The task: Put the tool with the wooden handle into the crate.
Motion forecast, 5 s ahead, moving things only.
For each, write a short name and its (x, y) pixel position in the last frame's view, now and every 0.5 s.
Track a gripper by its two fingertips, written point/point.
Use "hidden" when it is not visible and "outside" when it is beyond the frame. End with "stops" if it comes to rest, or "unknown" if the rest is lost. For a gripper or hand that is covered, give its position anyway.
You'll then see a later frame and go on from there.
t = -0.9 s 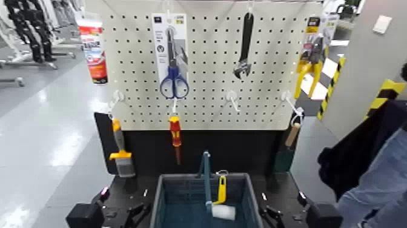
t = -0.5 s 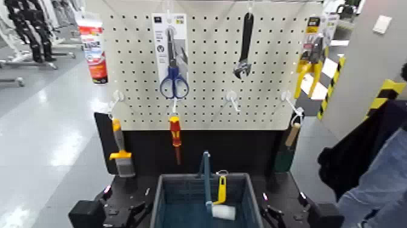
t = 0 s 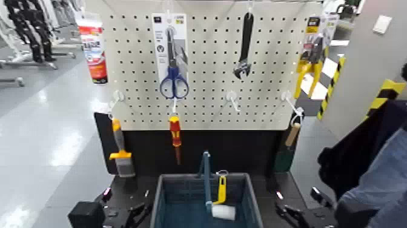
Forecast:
green trowel with wooden handle: (287, 149) (287, 149) (287, 149) (287, 149) (287, 149) (287, 149) (287, 149) (287, 149) (286, 148) (283, 146) (271, 141)
robot's right gripper: (277, 199)/(312, 192) (307, 197)/(343, 189) (329, 183)/(364, 173) (326, 172)/(356, 160) (308, 164)/(333, 151) (290, 157)/(312, 142) (283, 150)/(300, 138) (284, 143)/(287, 140) (283, 142)/(286, 139) (284, 139)/(287, 137) (271, 134)/(274, 132)

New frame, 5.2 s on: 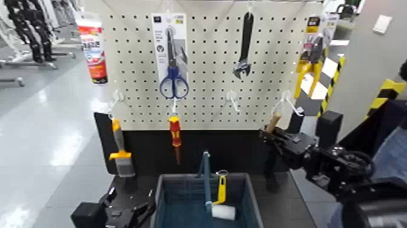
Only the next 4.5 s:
green trowel with wooden handle: (266, 139) (245, 145) (228, 157) (218, 172) (218, 179) (218, 189) (219, 211) (220, 224) stops
robot's right gripper: (261, 133)/(265, 131) (241, 139)/(244, 137) (220, 154)/(223, 152) (215, 170)/(218, 168) (213, 177)/(216, 176) (213, 180)/(220, 176) (218, 178)/(237, 166) (231, 173)/(257, 159) (247, 183)/(277, 172) (258, 205)/(293, 195)

